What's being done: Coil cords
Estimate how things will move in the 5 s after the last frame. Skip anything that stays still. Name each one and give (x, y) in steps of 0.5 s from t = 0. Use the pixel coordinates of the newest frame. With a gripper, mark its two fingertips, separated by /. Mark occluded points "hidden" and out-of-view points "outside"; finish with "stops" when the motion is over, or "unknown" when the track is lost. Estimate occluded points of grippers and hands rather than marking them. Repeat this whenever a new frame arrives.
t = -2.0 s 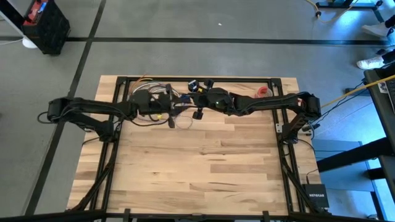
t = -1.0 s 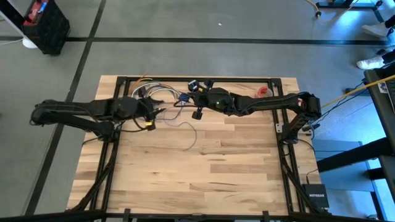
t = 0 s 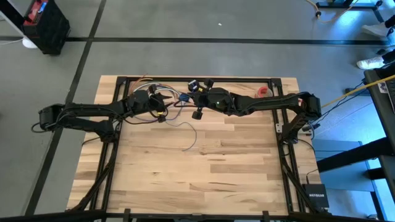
thin pale blue cord: (176, 123) (176, 122) (176, 120) (177, 116) (184, 115) (185, 115) (184, 116) (185, 116) (185, 113) (186, 113) (188, 115)
robot's left gripper: (172, 98)/(174, 102) (169, 91)/(169, 91) (173, 97)/(173, 97) (182, 97)/(182, 98) (193, 108)/(193, 108) (188, 106)/(189, 107) (189, 104)/(189, 105) (188, 102)/(189, 103) (183, 107)/(183, 108) (183, 113)/(183, 115) (190, 116)/(190, 122)
robot's right gripper: (188, 93)/(188, 93) (188, 94)/(188, 94) (188, 90)/(188, 90) (187, 90)/(188, 90) (185, 91)/(185, 91) (184, 89)/(184, 89) (181, 94)/(181, 94) (178, 93)/(178, 93) (180, 91)/(180, 90) stops

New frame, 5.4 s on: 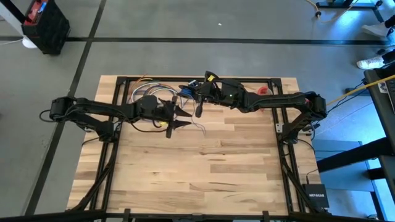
blue charger block: (186, 91) (186, 91) (186, 91) (187, 95) (190, 97) (189, 97) (186, 97) (184, 98) (183, 99) (182, 99) (181, 96)
thin pale blue cord: (189, 117) (189, 118) (187, 116) (182, 114) (179, 113) (179, 113) (184, 112) (186, 112) (185, 113) stops
robot's left gripper: (192, 117)/(191, 123) (193, 117)/(192, 121) (192, 112)/(192, 112) (187, 104)/(187, 104) (176, 99)/(176, 100) (177, 101)/(177, 101) (187, 105)/(187, 105) (190, 105)/(191, 105) (189, 109)/(189, 110) (187, 109)/(188, 114) (182, 112)/(182, 118)
robot's right gripper: (182, 89)/(182, 89) (182, 89)/(182, 88) (182, 89)/(182, 89) (182, 93)/(182, 93) (190, 96)/(190, 96) (192, 94)/(192, 94) (188, 93)/(188, 93) (185, 94)/(185, 94) (179, 101)/(179, 101) (178, 99)/(178, 99) (178, 94)/(178, 94)

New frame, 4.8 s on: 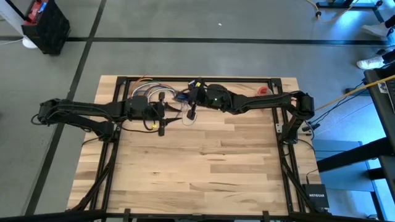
blue charger block: (181, 97) (181, 95) (180, 96) (179, 98) (178, 98) (179, 101) (181, 107) (183, 109) stops
thin pale blue cord: (186, 113) (186, 118) (186, 118) (186, 118) (186, 118) (183, 116) (176, 115) (175, 114) (173, 121) (173, 123) (174, 124)
robot's left gripper: (182, 112)/(182, 118) (185, 112)/(186, 118) (185, 109)/(186, 115) (188, 112)/(188, 118) (188, 112)/(188, 115) (187, 111)/(187, 111) (176, 107)/(176, 107) (170, 105)/(170, 105) (170, 106)/(170, 106) (175, 111)/(176, 115) (179, 111)/(179, 114)
robot's right gripper: (178, 96)/(178, 96) (177, 93)/(177, 93) (176, 95)/(176, 95) (175, 95)/(175, 95) (175, 96)/(175, 95) (174, 99)/(174, 99) (176, 106)/(176, 106) (185, 104)/(185, 104) (187, 102)/(187, 102) (184, 107)/(184, 107) (184, 108)/(184, 108)

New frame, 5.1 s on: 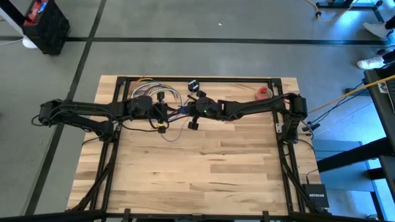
blue charger block: (183, 110) (183, 110) (185, 110) (185, 110) (185, 110) (185, 110) (186, 114) (187, 114) (187, 114) (191, 106) (192, 101)
thin pale blue cord: (174, 125) (174, 125) (175, 125) (175, 125) (176, 125) (176, 125) (177, 126) (178, 126) (178, 126) (179, 122) (181, 119)
robot's left gripper: (179, 111)/(179, 113) (179, 112)/(179, 112) (179, 112)/(179, 112) (179, 112)/(179, 112) (179, 112)/(179, 112) (180, 112)/(180, 112) (181, 115)/(181, 115) (182, 117)/(182, 117) (182, 117)/(182, 117) (180, 113)/(180, 118) (185, 114)/(185, 119)
robot's right gripper: (184, 108)/(184, 108) (184, 109)/(184, 108) (184, 110)/(185, 106) (196, 110)/(198, 106) (196, 110)/(197, 105) (193, 109)/(194, 104) (191, 112)/(192, 107) (191, 112)/(192, 108) (191, 111)/(191, 110) (193, 107)/(193, 107) (198, 100)/(198, 99)

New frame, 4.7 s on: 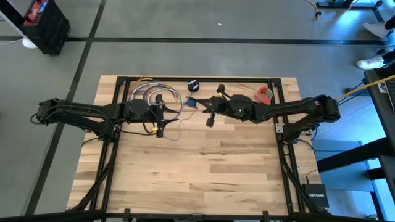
thin pale blue cord: (180, 120) (182, 118) (184, 116) (181, 114) (178, 112) (180, 108) (184, 108) (187, 110) stops
robot's left gripper: (178, 112)/(179, 118) (189, 114)/(190, 119) (192, 116)/(192, 118) (185, 106)/(185, 106) (173, 93)/(173, 93) (185, 102)/(185, 102) (196, 110)/(196, 110) (194, 113)/(194, 119) (190, 112)/(191, 118) (198, 108)/(200, 114) (199, 110)/(199, 110)

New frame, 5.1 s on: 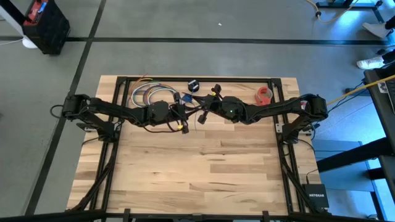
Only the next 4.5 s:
thin pale blue cord: (191, 110) (189, 107) (187, 105) stops
robot's left gripper: (199, 110)/(199, 110) (198, 108)/(200, 114) (199, 107)/(201, 112) (197, 111)/(198, 116) (196, 108)/(197, 112) (195, 108)/(196, 113) (196, 106)/(198, 111) (193, 103)/(195, 107) (197, 107)/(198, 111) (198, 111)/(198, 111)

